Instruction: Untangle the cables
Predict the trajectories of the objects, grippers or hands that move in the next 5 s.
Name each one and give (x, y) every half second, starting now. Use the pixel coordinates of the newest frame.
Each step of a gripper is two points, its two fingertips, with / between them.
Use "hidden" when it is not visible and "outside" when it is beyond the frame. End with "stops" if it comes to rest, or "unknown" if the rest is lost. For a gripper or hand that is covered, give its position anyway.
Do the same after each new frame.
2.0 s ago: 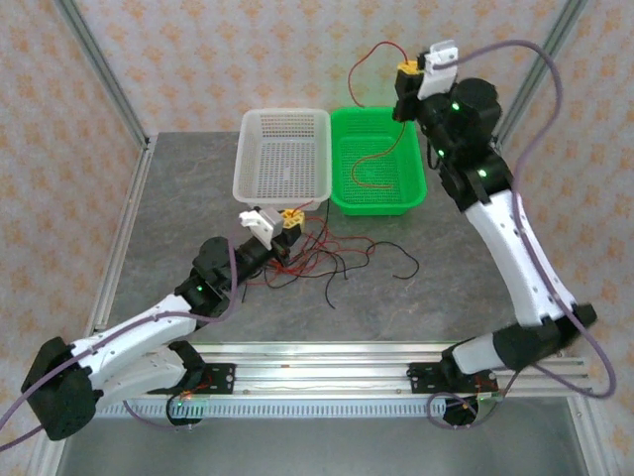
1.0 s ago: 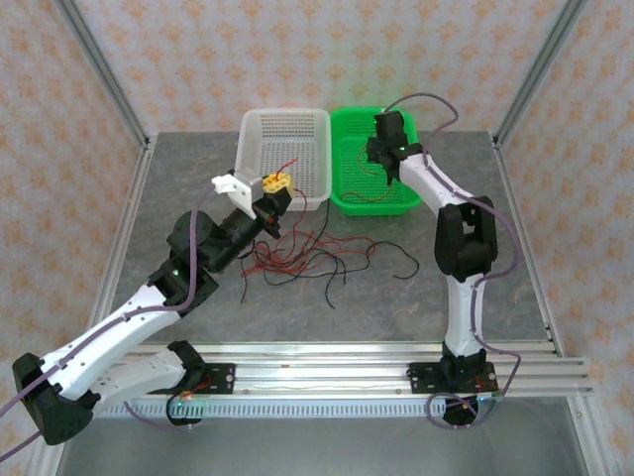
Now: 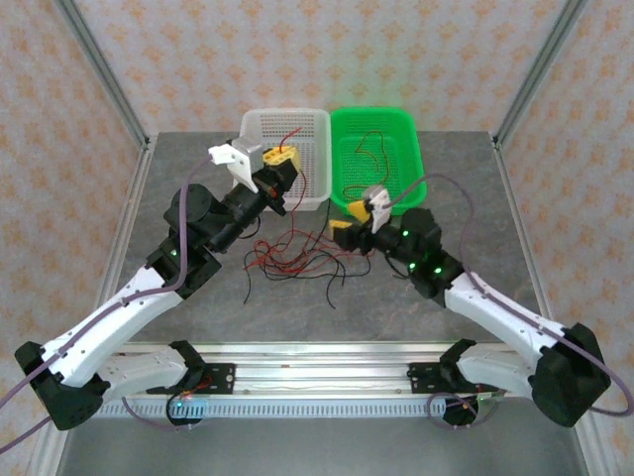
red cable: (287, 212) (286, 205) (286, 182) (271, 163) (270, 141) (267, 134) (264, 133) (262, 132) (254, 127) (241, 116) (218, 107)
red cable: (301, 255) (302, 255) (307, 251) (304, 253) (309, 257) (315, 260) (322, 266) (330, 272) (332, 275) (328, 275) (324, 275)
red cable: (313, 253) (315, 253) (322, 251) (320, 253) (326, 257) (335, 260) (344, 263) (353, 266) (356, 268) (352, 268) (347, 269)
black cable: (263, 267) (264, 267) (271, 266) (272, 276) (278, 278) (292, 286) (299, 289) (306, 291) (310, 291) stops
black cable: (322, 255) (322, 255) (322, 255) (322, 255) (325, 257) (334, 261) (340, 261) (347, 262) stops
black cable: (367, 263) (366, 263) (365, 263) (365, 263) (367, 265) (372, 268) (377, 268) (383, 268) stops
robot's left gripper: (295, 149)/(295, 149) (295, 141)/(295, 141) (276, 107)/(276, 107) (253, 78)/(253, 78) (239, 24)/(239, 24) outside (206, 14)/(206, 14) (234, 66)/(234, 66) (227, 62)/(227, 62) (196, 41)/(196, 41) (172, 36)/(172, 36)
robot's right gripper: (332, 221)/(349, 207) (285, 257)/(299, 249) (300, 262)/(314, 260) (300, 260)/(315, 258) (311, 264)/(326, 263) (324, 264)/(338, 266) (346, 264)/(362, 265) (311, 267)/(331, 253) (285, 254)/(302, 242) (307, 244)/(308, 244) (321, 226)/(325, 225)

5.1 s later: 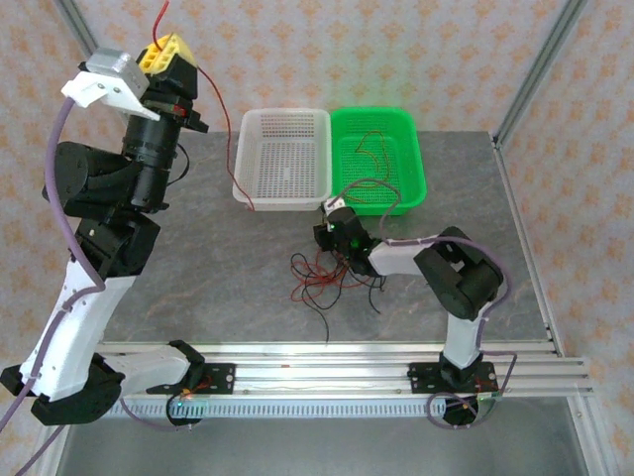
red cable: (215, 106) (281, 110) (343, 99) (375, 141) (383, 165) (385, 178) stops
red cable: (323, 275) (324, 271) (324, 270) (324, 270) (324, 270) (324, 270) (324, 270) (324, 270) (324, 270) (336, 248) (344, 225)
red cable: (347, 270) (344, 270) (343, 270) (343, 270) (343, 270) (343, 270) (343, 270) (343, 270) (343, 270) (352, 263) (359, 255)
black cable: (311, 289) (311, 289) (311, 289) (311, 289) (311, 289) (311, 289) (311, 289) (311, 289) (311, 289) (315, 289) (323, 272)
robot's left gripper: (175, 36)/(175, 36) (244, 35)/(244, 35) (329, 29)/(329, 29) (366, 77)/(366, 77) (373, 130)/(373, 130) (363, 150)/(379, 156) (361, 140)/(379, 147) (317, 137)/(340, 146) (297, 187)/(318, 196) (308, 213)/(326, 224) (351, 227)/(361, 236)
robot's right gripper: (319, 227)/(326, 225) (339, 217)/(364, 212) (360, 237)/(388, 237) (365, 244)/(391, 246) (377, 248)/(403, 255) (377, 251)/(403, 260) (361, 252)/(384, 257) (358, 234)/(372, 238) (357, 222)/(358, 222) (353, 177)/(354, 177) (350, 155)/(351, 155)

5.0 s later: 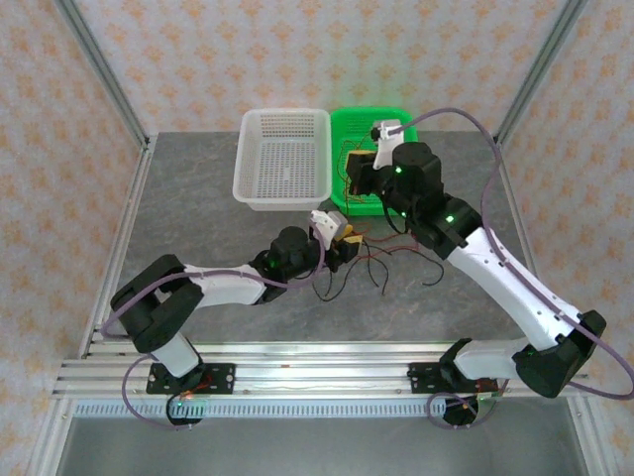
red cable: (344, 225) (351, 203) (352, 192) (347, 194) (348, 194) (354, 197) (366, 205) (367, 213) (359, 229) (359, 247) (355, 246)
black cable: (323, 272) (314, 274) (312, 274) stops
robot's left gripper: (351, 227)/(361, 237) (338, 229)/(343, 232) (321, 236)/(332, 242) (335, 199)/(352, 211) (353, 214)/(354, 216) (331, 212)/(332, 213) (307, 205)/(311, 208) (319, 208)/(333, 221) (336, 196)/(346, 213) (354, 206)/(359, 226) (341, 211)/(344, 232)
robot's right gripper: (350, 155)/(351, 155) (362, 128)/(364, 128) (370, 95)/(371, 95) (364, 94)/(366, 94) (365, 95)/(366, 95) (381, 102)/(382, 102) (382, 138)/(383, 138) (380, 137)/(381, 137) (363, 158)/(364, 157) (339, 190)/(339, 188) (334, 202)/(334, 200)

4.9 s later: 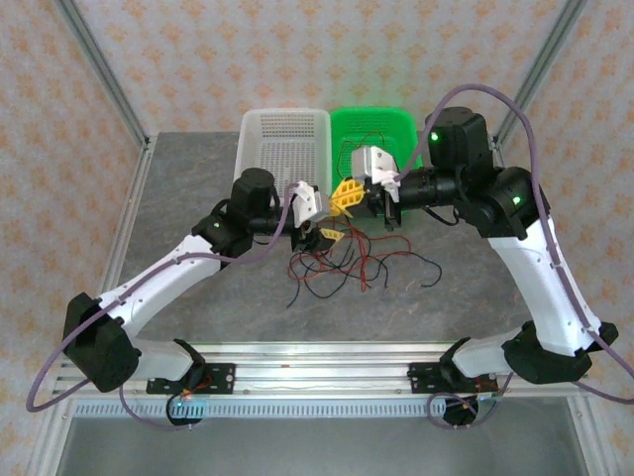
red cable: (356, 246) (352, 248) (346, 250) (348, 250) (354, 191) (366, 163) (375, 148) (382, 131) (370, 119) (362, 132) (361, 165)
robot's left gripper: (339, 213)/(343, 234) (345, 222)/(347, 243) (344, 232)/(345, 253) (345, 252)/(346, 253) (326, 250)/(326, 250) (320, 244)/(320, 244) (317, 242)/(317, 242) (304, 232)/(312, 239) (278, 218)/(300, 230) (262, 217)/(284, 228) (255, 214)/(276, 223)
robot's right gripper: (333, 202)/(333, 200) (332, 201)/(332, 199) (328, 197)/(328, 195) (327, 195)/(327, 193) (377, 124)/(379, 122) (420, 64)/(421, 64) (455, 37)/(457, 37) (480, 13)/(481, 14) outside (384, 80)/(386, 80) (381, 131)/(382, 131)

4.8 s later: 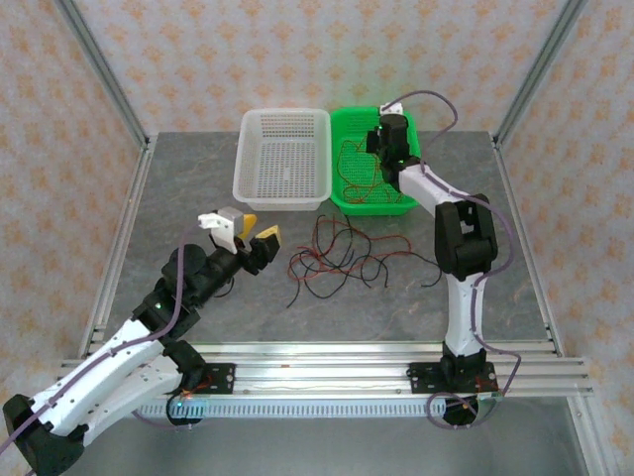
black cable: (308, 271) (308, 271) (308, 271) (308, 271) (309, 270) (307, 266) (309, 255) (310, 254) (309, 262) stops
robot's left gripper: (256, 217)/(277, 227) (260, 214)/(280, 221) (262, 225)/(283, 228) (276, 255)/(292, 256) (288, 267)/(298, 268) (293, 263)/(296, 263) (300, 245)/(300, 245) (309, 229)/(309, 229) (297, 234)/(310, 235) (283, 265)/(301, 266) (298, 258)/(298, 258)
robot's right gripper: (381, 129)/(382, 129) (374, 141)/(376, 141) (375, 148)/(393, 149) (385, 170)/(410, 171) (383, 225)/(405, 228) (383, 237)/(401, 240) (366, 252)/(381, 256) (335, 251)/(346, 259) (323, 252)/(332, 263) (345, 246)/(355, 256) (333, 260)/(345, 269)

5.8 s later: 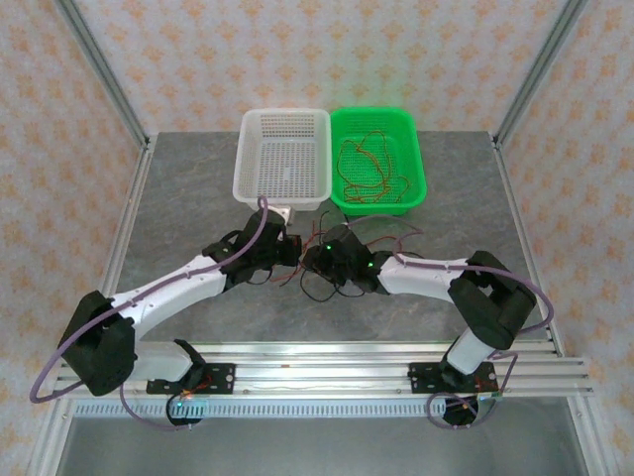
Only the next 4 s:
red cable: (341, 254) (341, 254) (341, 255) (338, 252) (357, 252) (380, 254) stops
black cable: (303, 259) (304, 257) (305, 253) (308, 232) (298, 206) (284, 180) (293, 139) (300, 136) (303, 163)
black cable: (328, 259) (328, 259) (328, 259) (329, 262) (352, 260) (379, 257) stops
black cable: (377, 261) (377, 261) (376, 261) (378, 266) (392, 273) (408, 281) stops
robot's left gripper: (299, 244)/(299, 244) (300, 243)/(300, 243) (301, 235)/(301, 235) (296, 202)/(296, 202) (288, 163)/(288, 163) (274, 134)/(274, 134) (272, 95)/(272, 95) (284, 98)/(284, 98) (289, 158)/(289, 158)
robot's right gripper: (306, 260)/(316, 266) (304, 257)/(314, 263) (306, 264)/(306, 265) (327, 261)/(327, 261) (377, 265)/(377, 265) (409, 264)/(410, 265) (405, 250)/(422, 260) (403, 241)/(424, 253) (403, 242)/(422, 253)

